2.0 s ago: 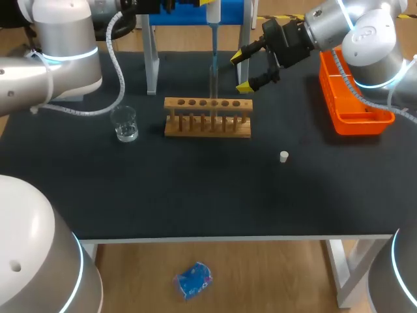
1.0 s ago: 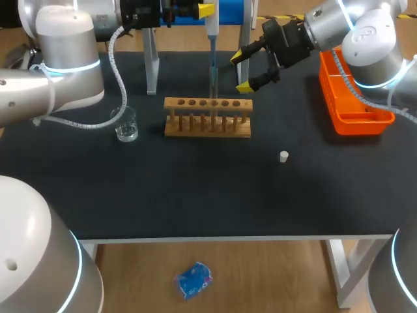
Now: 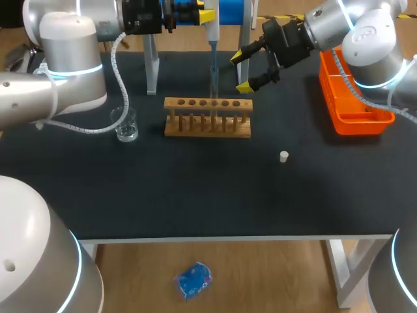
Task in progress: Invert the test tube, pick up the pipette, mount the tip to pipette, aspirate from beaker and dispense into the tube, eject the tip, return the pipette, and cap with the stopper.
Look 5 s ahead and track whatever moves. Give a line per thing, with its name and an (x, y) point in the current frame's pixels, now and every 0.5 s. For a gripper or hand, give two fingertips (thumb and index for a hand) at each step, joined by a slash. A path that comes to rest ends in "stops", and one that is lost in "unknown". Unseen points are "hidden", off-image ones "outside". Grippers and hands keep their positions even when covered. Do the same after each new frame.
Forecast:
robot's right gripper: (235, 89)/(230, 65) (235, 89)/(230, 65) (235, 89)/(230, 65) (248, 60)/(241, 35) (258, 30)/(251, 1) (258, 25)/outside outside outside outside outside outside

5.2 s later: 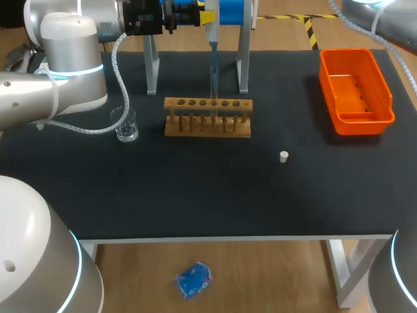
robot's right gripper: outside outside outside outside outside outside outside outside outside outside (261, 38)/(250, 18)

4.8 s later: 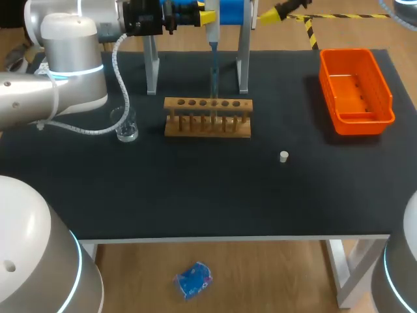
white and blue pipette: (213, 27) (213, 27) (213, 27) (213, 27) (213, 27) (213, 27) (213, 27) (213, 27) (213, 23) (213, 18) (214, 10)
robot's left gripper: (214, 8)/(215, 13) (214, 8)/(215, 13) (214, 8)/(215, 13) (214, 8)/(215, 13) (214, 8)/(215, 13) (214, 8)/(215, 13) (214, 8)/(215, 13) (214, 7)/(215, 11) (214, 3)/(215, 8) outside/(215, 2) outside
robot's right gripper: (258, 23)/(246, 3) (263, 43)/(252, 23) (256, 53)/(246, 31) (250, 81)/(241, 57) (248, 82)/(240, 58) (241, 95)/(235, 72) stops

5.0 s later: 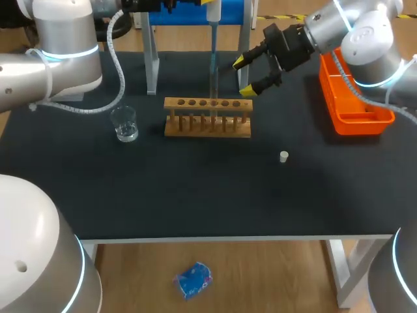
white and blue pipette: (214, 10) (217, 5) (223, 3) (229, 1) (251, 3) (251, 12) (247, 35) (242, 58) (239, 71) (237, 77) (237, 78)
human hand: outside outside outside outside outside outside outside outside outside (79, 26)/(85, 27) (96, 26)/(105, 27)
robot's left gripper: outside outside outside outside outside outside outside/(257, 5) (245, 42)/(247, 50) (243, 51)/(244, 58) (238, 63)/(240, 69) (238, 64)/(239, 71)
robot's right gripper: (239, 93)/(233, 70) (239, 93)/(233, 70) (239, 93)/(233, 70) (247, 82)/(241, 58) (274, 73)/(266, 47) (279, 78)/(271, 51) (273, 84)/(264, 59) (265, 106)/(255, 80) (262, 114)/(253, 87) (257, 108)/(248, 81) (245, 104)/(237, 76)

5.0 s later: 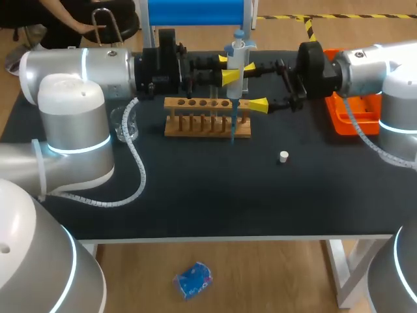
white and blue pipette: (237, 78) (237, 78) (237, 78) (236, 78) (236, 78) (237, 79) (252, 76) (287, 68) (311, 63) (338, 52) (370, 40)
human hand: (96, 26)/(105, 27) (95, 20)/(98, 25) (86, 12)/(89, 19) outside outside outside outside outside outside outside outside
robot's left gripper: (238, 64)/(239, 71) (237, 64)/(239, 70) (237, 64)/(239, 71) (237, 64)/(239, 71) (237, 63)/(239, 70) (237, 63)/(239, 70) (228, 46)/(236, 71) (228, 45)/(237, 71) (228, 45)/(237, 71) (241, 31)/(252, 57) (268, 15)/(278, 40)
robot's right gripper: (245, 104)/(237, 76) (238, 98)/(229, 73) (230, 96)/(221, 73) (227, 93)/(220, 74) (225, 86)/(222, 78) (225, 86)/(221, 78) (236, 85)/(234, 77) (280, 73)/(279, 66) (293, 73)/(292, 65) (329, 53)/(329, 46) (361, 43)/(363, 36)

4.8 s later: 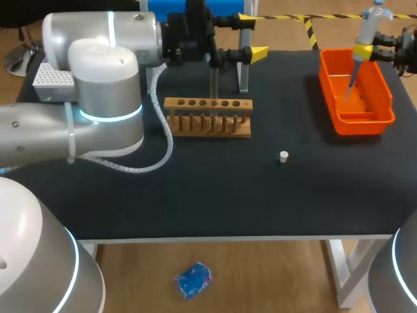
white and blue pipette: (364, 42) (380, 37) (379, 30) stops
human hand: outside outside outside outside (81, 19)/(81, 29) (74, 30)/(70, 39) outside outside outside outside outside
robot's left gripper: (258, 22)/(268, 47) (279, 11)/(290, 35) (288, 10)/(299, 33) (289, 9)/(300, 33) (288, 1)/(301, 23) outside/(340, 8) outside/(368, 3) outside/(373, 1) outside outside outside
robot's right gripper: (352, 46)/(354, 39) (369, 37)/(371, 31) (370, 30)/(371, 24) stops

